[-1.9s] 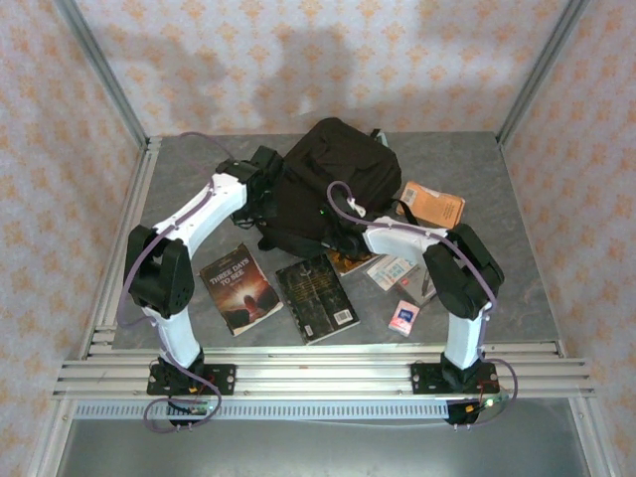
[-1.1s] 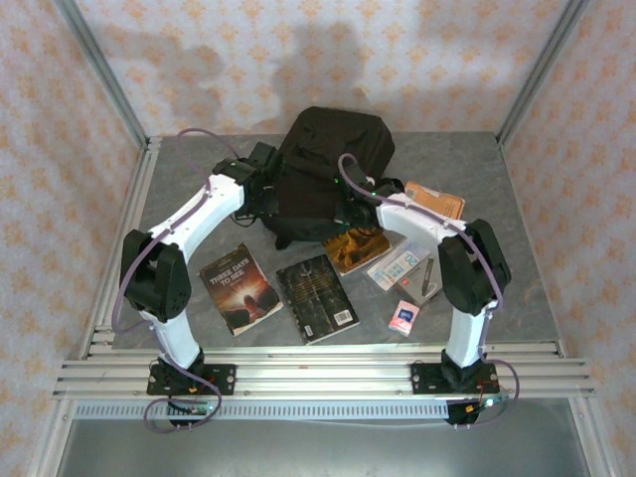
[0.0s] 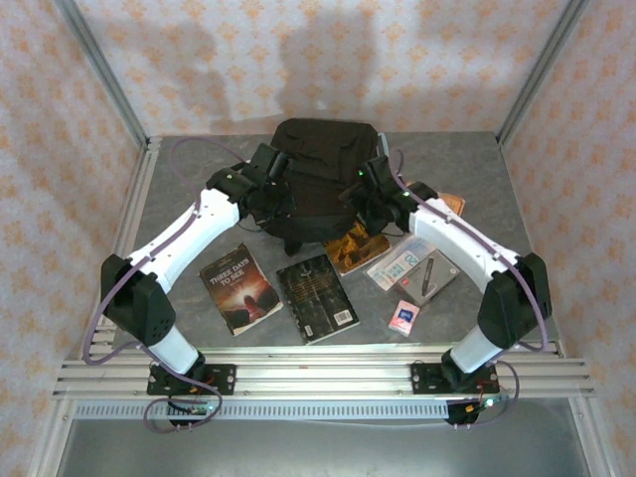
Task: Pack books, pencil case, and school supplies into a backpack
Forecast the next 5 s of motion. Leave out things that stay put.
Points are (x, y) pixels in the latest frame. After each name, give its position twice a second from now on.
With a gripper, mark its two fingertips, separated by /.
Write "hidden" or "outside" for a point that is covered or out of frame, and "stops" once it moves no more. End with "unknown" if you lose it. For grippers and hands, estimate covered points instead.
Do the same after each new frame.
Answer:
black backpack: (322, 180) (323, 181) (324, 183) (325, 180) (320, 174) (311, 175) (308, 182) (307, 189) (307, 192) (309, 191) (314, 191)
robot's left gripper: (288, 210)/(288, 210) (298, 215)/(298, 215) (288, 215)/(288, 215) (270, 210)/(270, 210) (270, 208)/(270, 208) (266, 215)/(266, 215) (286, 232)/(286, 232) (302, 229)/(302, 229) (302, 229)/(302, 229) (282, 221)/(282, 221) (250, 206)/(250, 206)
robot's right gripper: (340, 206)/(358, 221) (321, 220)/(334, 236) (335, 232)/(336, 233) (346, 226)/(346, 227) (350, 212)/(350, 212) (346, 206)/(347, 206) (365, 195)/(385, 203) (338, 215)/(356, 232) (336, 241)/(347, 250) (344, 242)/(344, 242) (362, 237)/(362, 237)

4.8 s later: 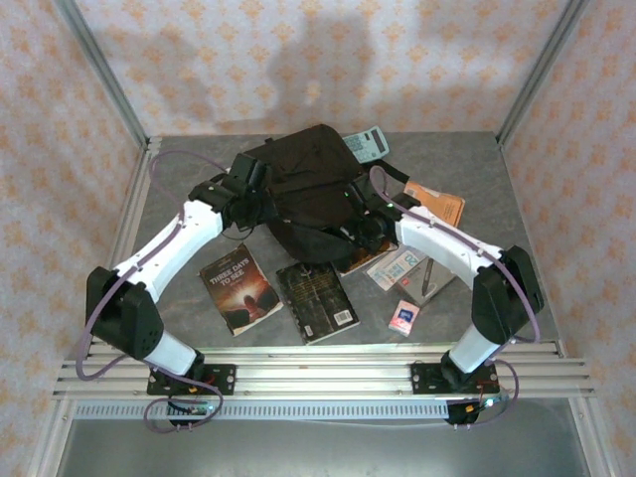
black backpack: (311, 190) (317, 192) (320, 194) (320, 195) (320, 195) (320, 194) (317, 188) (315, 186) (301, 185) (255, 185) (235, 185)
robot's left gripper: (269, 213)/(269, 213) (255, 207)/(255, 207) (305, 204)/(320, 202) (298, 217)/(315, 217) (300, 224)/(315, 223) (301, 224)/(301, 224) (280, 210)/(280, 210) (269, 202)/(269, 202) (251, 193)/(251, 193) (205, 202)/(205, 202) (200, 208)/(200, 208)
robot's right gripper: (346, 240)/(346, 240) (364, 236)/(364, 236) (358, 240)/(358, 240) (356, 240)/(356, 240) (354, 240)/(354, 240) (354, 239)/(354, 239) (350, 234)/(350, 234) (355, 230)/(355, 230) (349, 218)/(349, 218) (313, 192)/(313, 192) (328, 194)/(347, 194)

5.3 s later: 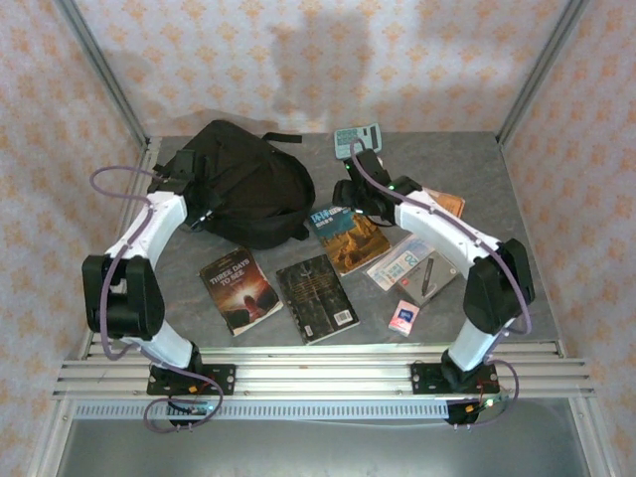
grey pen box: (426, 277) (426, 277) (426, 277) (426, 277) (426, 277) (425, 273) (416, 254) (382, 244) (353, 235) (352, 235) (331, 221)
robot's left gripper: (200, 216)/(215, 205) (205, 245)/(224, 232) (246, 276)/(268, 272) (280, 255)/(303, 258) (285, 250)/(307, 254) (284, 252)/(307, 255) (283, 219)/(312, 218) (310, 203)/(334, 195) (335, 216)/(356, 209) (347, 218)/(354, 214) (315, 207)/(321, 201)
robot's right gripper: (335, 199)/(356, 198) (319, 241)/(339, 237) (360, 255)/(389, 256) (409, 259)/(441, 277) (407, 266)/(435, 288) (409, 272)/(433, 289) (382, 245)/(407, 249) (340, 241)/(361, 230) (335, 243)/(354, 231) (333, 245)/(358, 232) (355, 218)/(388, 219)

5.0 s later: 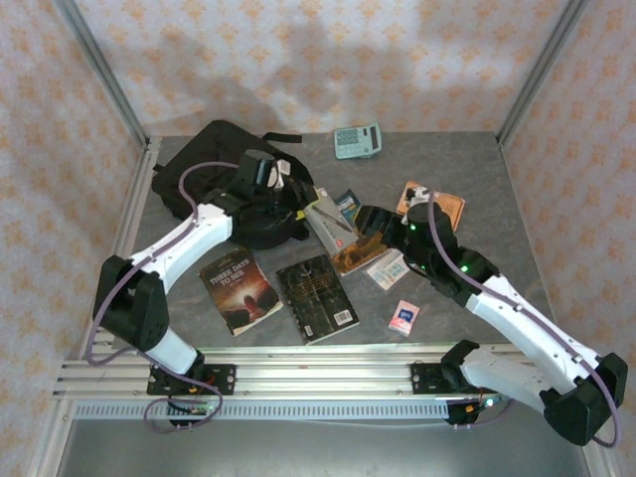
black backpack: (236, 185) (236, 185) (236, 185) (236, 185) (236, 185) (236, 185) (239, 188) (243, 191) (247, 193) (248, 197) (249, 200)
grey pen box: (331, 221) (326, 209) (323, 201) (327, 200) (363, 207) (376, 218) (374, 214) (371, 210) (363, 204) (327, 191) (298, 181)
robot's left gripper: (316, 207)/(322, 201) (304, 191)/(308, 184) (305, 190)/(307, 182) (301, 197)/(308, 182) (269, 176)/(292, 167) (270, 199)/(293, 205) (276, 208)/(291, 213) (279, 201)/(279, 201) (267, 172)/(267, 172) (275, 188)/(275, 188) (249, 164)/(273, 164)
robot's right gripper: (355, 218)/(388, 218) (344, 201)/(356, 223) (335, 196)/(336, 209) (344, 201)/(344, 208) (377, 207)/(381, 213) (389, 215)/(394, 220) (391, 215)/(396, 220) (390, 215)/(395, 221) (374, 200)/(379, 206) (327, 189)/(331, 195) (310, 178)/(314, 184)

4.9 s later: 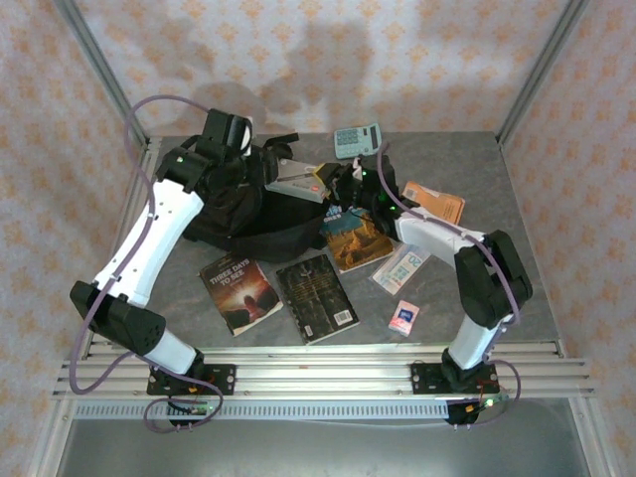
grey pen box: (299, 180) (292, 184) (285, 187) (278, 191) hidden hidden hidden hidden hidden hidden hidden
robot's left gripper: (252, 171)/(274, 170) (261, 171)/(279, 170) (266, 158)/(267, 157) (264, 149)/(265, 149) (252, 139)/(253, 139) (229, 141)/(230, 140) (228, 142)/(229, 142) (269, 166)/(270, 165) (272, 164)/(273, 164) (276, 169)/(277, 169) (276, 168)/(277, 168)
robot's right gripper: (310, 177)/(314, 183) (309, 179)/(313, 185) (317, 193)/(322, 199) (285, 184)/(290, 189) (233, 171)/(251, 187) (245, 181)/(267, 189) (298, 164)/(326, 164) (389, 250)/(425, 262) (386, 299)/(420, 314) (387, 311)/(410, 323) (391, 305)/(408, 312)

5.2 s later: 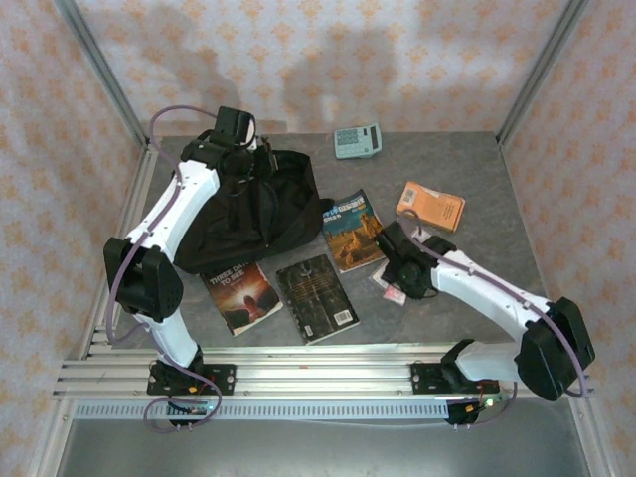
black backpack: (247, 209) (250, 209) (259, 208) (262, 200) (264, 199) (270, 207) (274, 212) stops
small pink and blue pack: (399, 288) (344, 201) (295, 197) hidden hidden hidden hidden hidden hidden hidden hidden
light blue calculator: (358, 141) (358, 141) (358, 141) (358, 141) (358, 141) (358, 141) (358, 141) (358, 141) (358, 141) (356, 141) (376, 133)
robot's left gripper: (274, 167)/(275, 167) (263, 161)/(264, 161) (259, 149)/(260, 149) (259, 135)/(260, 134) (254, 142)/(255, 142) (280, 167)/(280, 167) (302, 187)/(303, 187) (308, 191)/(309, 190) (309, 191)/(310, 190) (309, 191)/(310, 191) (304, 189)/(304, 189)
robot's right gripper: (387, 282)/(403, 287) (329, 193)/(345, 194) (281, 192)/(295, 194) (239, 192)/(263, 203) (261, 189)/(287, 194) (327, 140)/(352, 146) (372, 142)/(391, 152) (372, 137)/(384, 145) (372, 135)/(381, 142) (367, 140)/(373, 144) (369, 142)/(371, 143)

